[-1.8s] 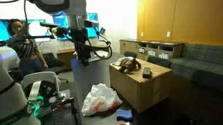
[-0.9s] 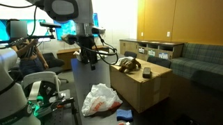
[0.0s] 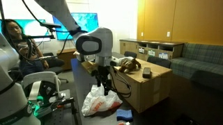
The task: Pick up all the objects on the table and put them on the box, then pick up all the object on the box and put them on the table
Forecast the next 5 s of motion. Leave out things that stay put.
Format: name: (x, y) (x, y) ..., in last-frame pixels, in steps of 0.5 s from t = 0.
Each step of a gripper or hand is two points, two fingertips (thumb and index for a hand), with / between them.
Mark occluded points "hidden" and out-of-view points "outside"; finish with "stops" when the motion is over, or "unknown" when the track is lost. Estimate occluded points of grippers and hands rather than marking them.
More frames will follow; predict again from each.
red plush radish with green leaves: (124, 124) (124, 124) (124, 124) hidden hidden hidden hidden hidden (122, 120) (125, 101) (130, 75)
human hand on the left: (25, 48)/(27, 49) outside outside outside outside outside outside outside (33, 43)/(35, 44) (43, 41)/(46, 41) (52, 41)/(55, 41)
gripper: (106, 95)/(99, 87) (111, 108)/(104, 99) (117, 117)/(110, 107) outside/(114, 115) outside/(118, 120) outside outside outside (122, 124)/(121, 123) (126, 96)/(125, 95) (128, 66)/(126, 65)

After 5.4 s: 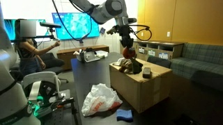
red plush radish with green leaves: (132, 60) (134, 57) (135, 54) (134, 56) (134, 58) (138, 57) (142, 59) (145, 64) (146, 65) (147, 64) (147, 64)
human hand on the left: (58, 42)/(60, 42) (60, 43)/(63, 44) (63, 45)/(65, 46) (62, 47)/(64, 47) (62, 48)/(65, 49) (64, 48)/(67, 48) (63, 49)/(66, 49) (61, 49)/(64, 49) (55, 43)/(58, 42) (46, 42)/(49, 41) (37, 44)/(40, 44)
gripper: (130, 54)/(129, 54) (133, 50)/(132, 50) (134, 49)/(133, 49) (132, 50)/(131, 50) (131, 54)/(130, 55) (138, 52)/(136, 52) (141, 53)/(140, 53) (143, 59)/(141, 58) (144, 53)/(138, 53) (144, 50)/(135, 51) (147, 60)/(137, 60)

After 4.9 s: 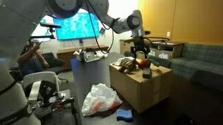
black rectangular eraser: (147, 73) (147, 73) (147, 73) (147, 73) (147, 73) (147, 73) (147, 73) (145, 73) (142, 73) stops
human hand on the left: (38, 44)/(40, 43) (36, 46)/(39, 45) (38, 46)/(41, 45) (42, 47)/(45, 46) (46, 50)/(49, 48) (49, 51)/(52, 50) (50, 54)/(53, 53) (50, 56)/(53, 54) (50, 55)/(54, 53) (51, 56)/(54, 55) (51, 57)/(54, 56)
gripper: (146, 59)/(137, 58) (148, 72)/(136, 71) (145, 82)/(132, 81) (142, 79)/(130, 77) (142, 75)/(130, 73) (144, 72)/(132, 70) (145, 72)/(134, 70) (149, 75)/(137, 72) stops

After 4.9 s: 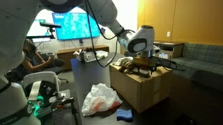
black rectangular eraser: (141, 73) (141, 73) (140, 73) (138, 74) (134, 76) (131, 76) (121, 94) (118, 101) (118, 100) (118, 100) hidden
human hand on the left: (51, 57)/(54, 56) (50, 56)/(53, 55) (48, 54)/(51, 53) (46, 52)/(49, 51) (42, 47)/(45, 47) (34, 47)/(37, 48) (31, 47)/(35, 48) (30, 49)/(33, 50) (28, 53)/(31, 54) (27, 57)/(30, 58) (27, 60)/(30, 61)
gripper: (151, 74)/(139, 72) (151, 75)/(140, 73) (150, 77)/(145, 76) (147, 77)/(147, 77) (145, 80)/(145, 80) (139, 85)/(139, 85) (130, 98)/(130, 98) (125, 103)/(123, 101) (123, 100)/(117, 94) (123, 105)/(116, 96) (125, 113)/(119, 103)

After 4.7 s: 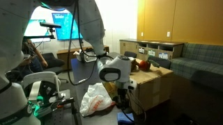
human hand on the left: (27, 59)/(30, 60) (26, 62)/(29, 63) (25, 64)/(28, 65) (24, 65)/(27, 66) (24, 64)/(27, 65) (25, 61)/(29, 62) (25, 60)/(28, 60) (23, 59)/(26, 59) (23, 59)/(26, 59) (23, 61)/(26, 61) (22, 63)/(25, 63)
gripper: (124, 109)/(117, 100) (126, 113)/(120, 103) (126, 118)/(120, 107) (126, 122)/(120, 111) (126, 123)/(120, 112) (128, 124)/(121, 113) (129, 124)/(122, 114) outside/(122, 118) outside/(121, 118) outside/(121, 116) outside/(122, 117)

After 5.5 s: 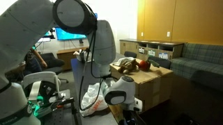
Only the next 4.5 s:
blue sponge: (127, 122) (128, 122) (128, 121) (126, 118) (123, 106) (122, 89) (123, 73) (128, 65) (131, 63) (134, 66)
human hand on the left: (23, 65)/(25, 66) (22, 65)/(25, 65) (22, 65)/(25, 65) outside (34, 44)/(37, 44) (38, 44)/(42, 45) (45, 45)/(48, 45) (49, 47)/(52, 48) (51, 50)/(54, 50) (51, 51)/(54, 51)
human hand on the right: (44, 66)/(47, 67) (44, 67)/(47, 68) (44, 68)/(47, 69) (44, 68)/(46, 69) (41, 69)/(44, 70) stops
gripper: outside/(122, 119) outside/(123, 121) outside/(124, 124) outside/(122, 123) (120, 116)/(119, 114) (120, 94)/(119, 93) (122, 78)/(121, 78) (126, 70)/(125, 69) (131, 69)/(130, 68) (133, 72)/(132, 71)

